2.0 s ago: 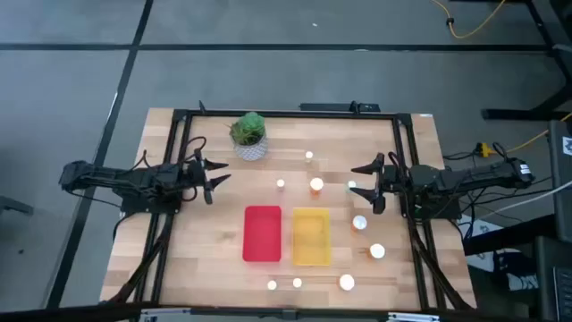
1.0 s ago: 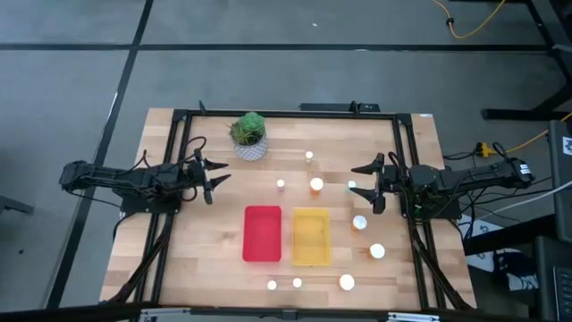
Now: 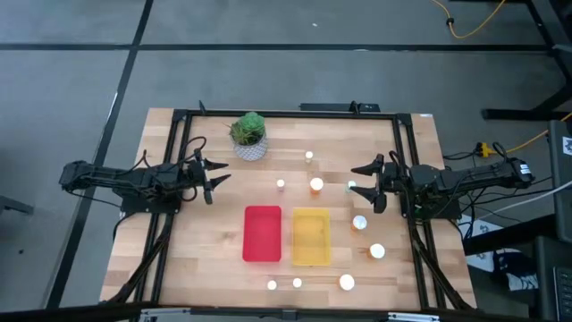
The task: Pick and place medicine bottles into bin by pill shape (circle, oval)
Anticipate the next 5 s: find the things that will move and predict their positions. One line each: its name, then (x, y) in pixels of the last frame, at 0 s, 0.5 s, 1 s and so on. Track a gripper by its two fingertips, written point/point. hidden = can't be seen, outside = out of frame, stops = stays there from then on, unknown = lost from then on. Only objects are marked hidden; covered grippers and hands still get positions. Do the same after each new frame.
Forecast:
robot's left gripper: (229, 166)/(231, 175) (229, 166)/(231, 175) (229, 166)/(231, 175) (228, 163)/(231, 172) (223, 152)/(225, 159) (253, 140)/(256, 148) (276, 156)/(280, 165) (269, 179)/(271, 188) (272, 179)/(274, 188) (276, 181)/(278, 192) (280, 179)/(282, 189)
robot's right gripper: (351, 187)/(351, 171) (351, 176)/(354, 164) (351, 178)/(353, 164) (350, 180)/(353, 166) (350, 182)/(352, 168) (350, 175)/(355, 162) stops

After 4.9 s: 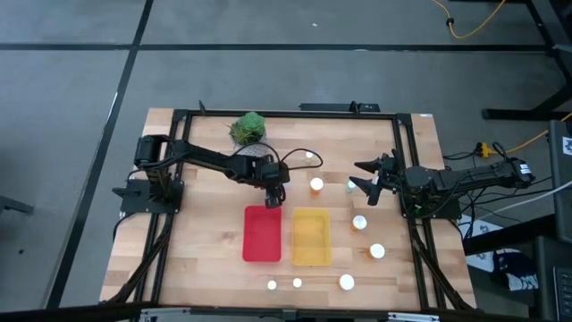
small pink bottle with white cap: hidden hidden (282, 184) (269, 214) hidden hidden hidden (271, 219) stops
robot's left gripper: (279, 179)/(282, 190) (280, 179)/(282, 189) (283, 180)/(284, 185) (273, 212)/(272, 218) (272, 222)/(272, 227) (271, 217)/(271, 222) (272, 214)/(272, 223) (273, 209)/(274, 219) (294, 153)/(298, 161) (308, 140)/(311, 149) (310, 140)/(313, 148)

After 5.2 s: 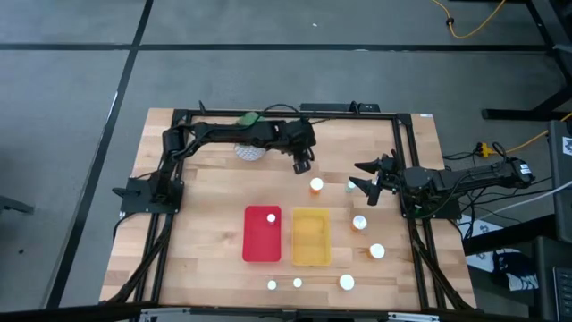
small yellowish bottle with white cap: (308, 157) hidden hidden hidden hidden hidden hidden hidden hidden hidden (258, 220)
robot's left gripper: (306, 147)/(308, 155) (302, 157)/(303, 165) (309, 150)/(310, 159) (311, 150)/(313, 158) (311, 152)/(312, 160) (310, 154)/(312, 161) (313, 152)/(314, 159) (308, 150)/(309, 155) (278, 175)/(278, 181) (263, 204)/(263, 210) (259, 215)/(259, 221)

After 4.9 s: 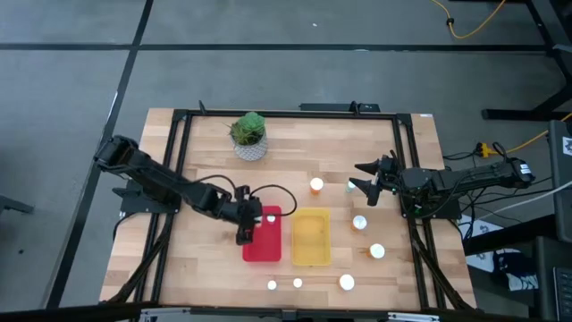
robot's left gripper: (260, 216)/(260, 221) (258, 213)/(259, 219) (258, 212)/(259, 221) (265, 212)/(265, 222) (277, 194)/(279, 205) (281, 191)/(283, 201) (280, 231)/(279, 242) (279, 269)/(277, 281) (257, 292)/(257, 303) (262, 280)/(263, 290) (266, 278)/(267, 289)

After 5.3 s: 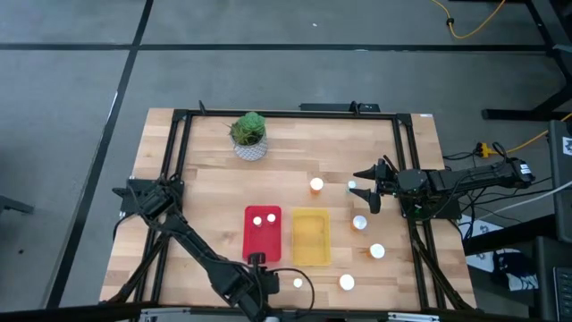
robot's left gripper: (270, 279)/(270, 290) (274, 280)/(274, 291) (275, 279)/(276, 287) (269, 270)/(270, 277) (269, 238)/(269, 243) (271, 234)/(270, 239) (271, 235)/(271, 241) (273, 234)/(273, 243) (275, 233)/(275, 243) (290, 250)/(289, 261) (296, 279)/(293, 291)

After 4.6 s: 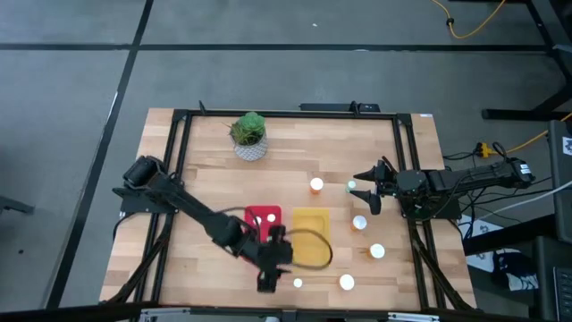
robot's left gripper: (292, 260)/(290, 272) (293, 276)/(291, 288) (289, 282)/(287, 294) (298, 278)/(297, 290) (301, 277)/(300, 288) (296, 279)/(296, 285) (259, 249)/(260, 256) (256, 235)/(257, 241) (262, 236)/(262, 241) stops

